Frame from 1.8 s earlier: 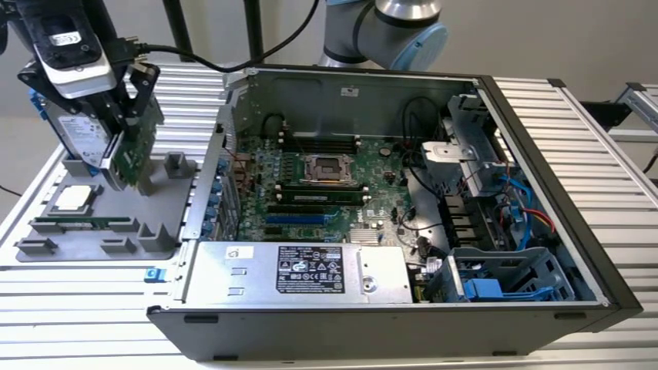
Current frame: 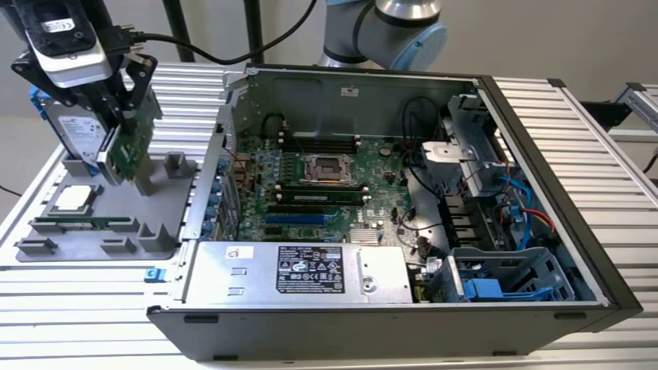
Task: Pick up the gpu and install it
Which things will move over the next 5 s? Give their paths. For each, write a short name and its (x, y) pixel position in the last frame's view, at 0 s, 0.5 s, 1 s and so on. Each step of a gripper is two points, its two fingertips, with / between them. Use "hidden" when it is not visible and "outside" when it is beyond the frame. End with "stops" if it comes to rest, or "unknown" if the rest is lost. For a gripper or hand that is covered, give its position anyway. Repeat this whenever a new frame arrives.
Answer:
green graphics card: (130, 137) (129, 134) (128, 132) (126, 129) (126, 128) (125, 125) (124, 123) (123, 122) stops
black gripper: (114, 126)/(128, 126) (113, 125)/(126, 125) (111, 123)/(125, 123) (110, 120)/(123, 120) (108, 118)/(123, 118) (107, 116)/(121, 116) (106, 114)/(121, 114) (106, 113)/(120, 113) stops

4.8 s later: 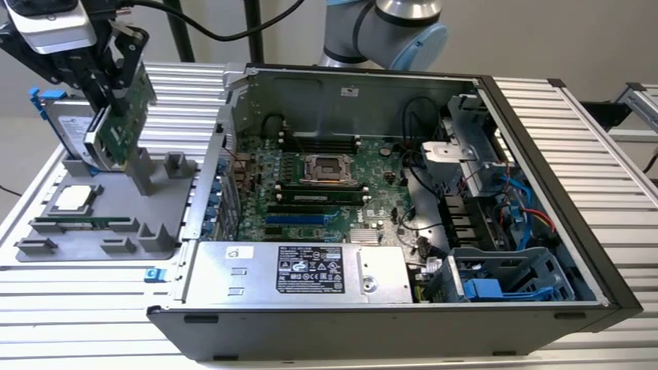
green graphics card: (121, 118) (121, 117) (121, 116) (120, 115) (119, 114) (119, 113) (119, 111) (118, 109) stops
black gripper: (104, 109)/(118, 109) (103, 108)/(118, 108) (103, 107)/(117, 107) (102, 106)/(116, 106) (102, 105)/(116, 105) (101, 103)/(115, 103) (100, 102)/(114, 102) (99, 100)/(113, 100) (98, 98)/(112, 98) stops

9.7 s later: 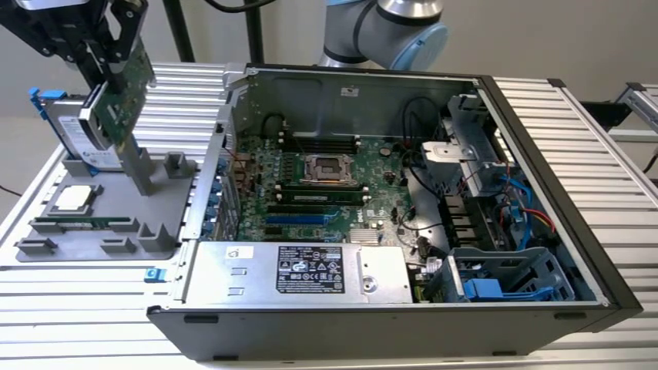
green graphics card: (118, 96) (121, 96) (124, 96) (126, 96) (128, 96) (131, 96) (134, 96) (137, 96) (140, 96) (144, 96) (147, 97)
black gripper: (99, 86)/(114, 86) (101, 86)/(117, 86) (104, 86)/(120, 86) (107, 86)/(123, 86) (110, 86)/(125, 86) (112, 86)/(128, 86) (115, 86)/(131, 86) (119, 86)/(134, 86) (122, 87)/(138, 87) (126, 87)/(141, 87) (131, 87)/(146, 87)

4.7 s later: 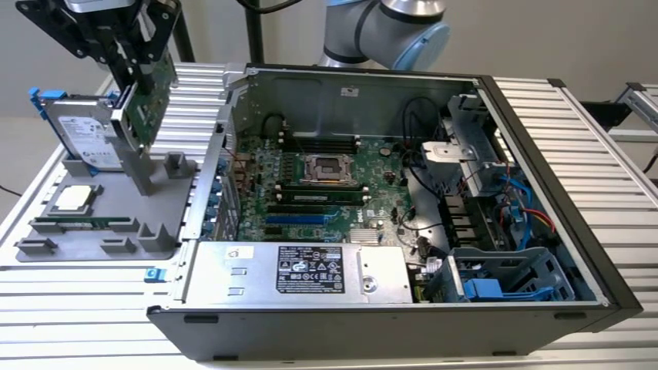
green graphics card: (145, 97) (149, 97) (152, 97) (156, 97) (159, 97) (161, 98) (164, 98) (167, 98) (170, 98) (173, 98) (176, 98)
black gripper: (128, 87)/(143, 87) (133, 87)/(147, 87) (137, 87)/(151, 87) (140, 87)/(155, 87) (144, 87)/(158, 87) (147, 87)/(161, 87) (150, 87)/(165, 87) (153, 87)/(168, 87) (157, 87)/(171, 87) (160, 87)/(174, 87) (163, 87)/(178, 87)

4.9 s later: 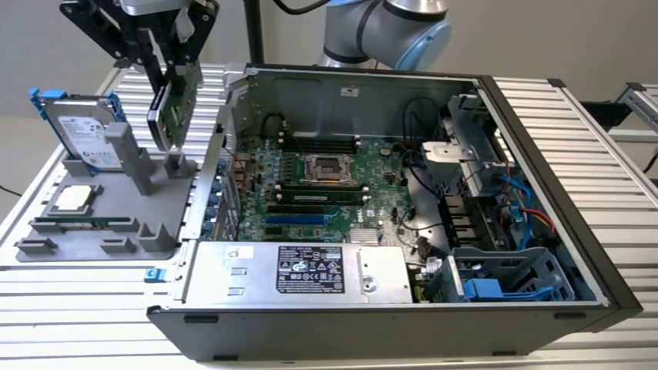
green graphics card: (175, 98) (179, 98) (182, 98) (185, 98) (188, 98) (192, 98) (195, 98) (198, 98) (201, 98) (205, 98) (208, 98)
black gripper: (162, 87)/(177, 87) (166, 88)/(181, 88) (170, 88)/(184, 88) (174, 88)/(188, 88) (178, 88)/(192, 88) (181, 88)/(196, 88) (184, 88)/(199, 88) (187, 88)/(202, 88) (191, 88)/(205, 88) (195, 88)/(209, 88) (199, 88)/(214, 88)

